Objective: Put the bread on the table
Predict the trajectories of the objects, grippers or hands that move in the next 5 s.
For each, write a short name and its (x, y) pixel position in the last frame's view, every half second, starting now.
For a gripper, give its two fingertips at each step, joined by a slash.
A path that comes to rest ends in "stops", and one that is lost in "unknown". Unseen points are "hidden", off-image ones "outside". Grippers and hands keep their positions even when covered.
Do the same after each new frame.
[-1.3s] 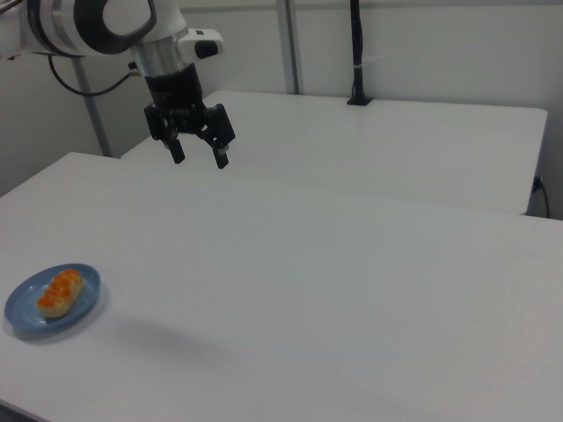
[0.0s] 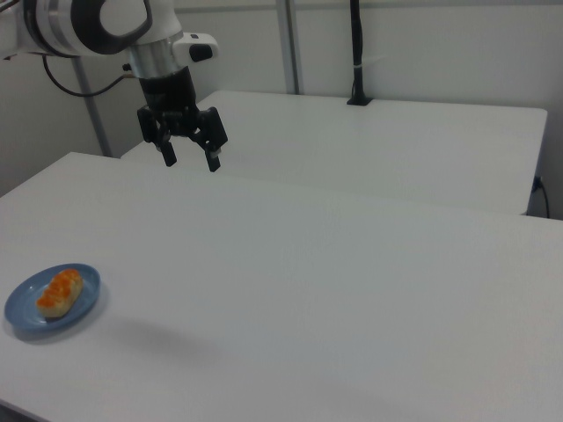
bread roll: (60, 293) (60, 293) (60, 293) (60, 293) (60, 293) (60, 293) (60, 293) (60, 293) (61, 293) (65, 291) (124, 247)
gripper: (214, 168)/(174, 165) (216, 170)/(174, 168) (217, 171)/(173, 171) (196, 186)/(149, 187) (158, 191)/(114, 187) (108, 227)/(64, 226) (81, 258)/(40, 254) (64, 280)/(25, 274) (74, 290)/(38, 288) (67, 298)/(53, 298) (104, 244)/(89, 243)

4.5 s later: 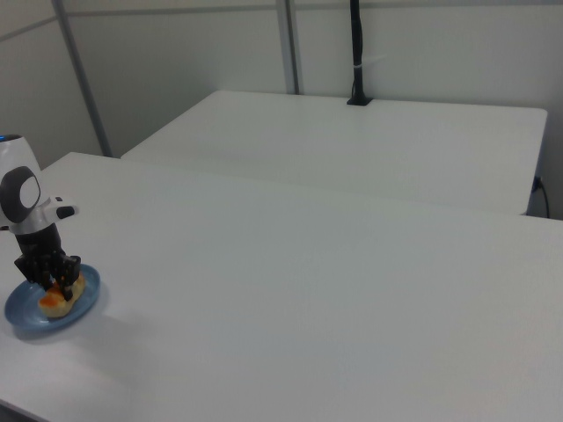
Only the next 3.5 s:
bread roll: (62, 294) (121, 250) (179, 207) (205, 234) (230, 262) (236, 267) stops
gripper: (67, 299)/(52, 298) (100, 248)/(85, 248) (185, 213)/(171, 211) (231, 254)/(218, 251) (246, 274)/(225, 269) (257, 247)/(223, 241) (226, 180)/(190, 175) (205, 149)/(167, 146)

